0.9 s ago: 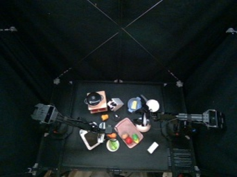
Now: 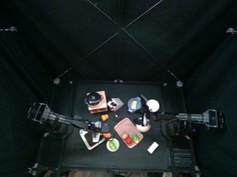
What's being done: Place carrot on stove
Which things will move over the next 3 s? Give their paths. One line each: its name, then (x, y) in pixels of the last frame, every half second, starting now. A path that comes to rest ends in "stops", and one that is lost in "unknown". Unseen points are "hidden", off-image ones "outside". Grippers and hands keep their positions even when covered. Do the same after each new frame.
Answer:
orange toy carrot: (106, 136) (94, 137) (93, 136) (92, 137) (92, 137) stops
robot's left gripper: (105, 136) (92, 138) (90, 136) stops

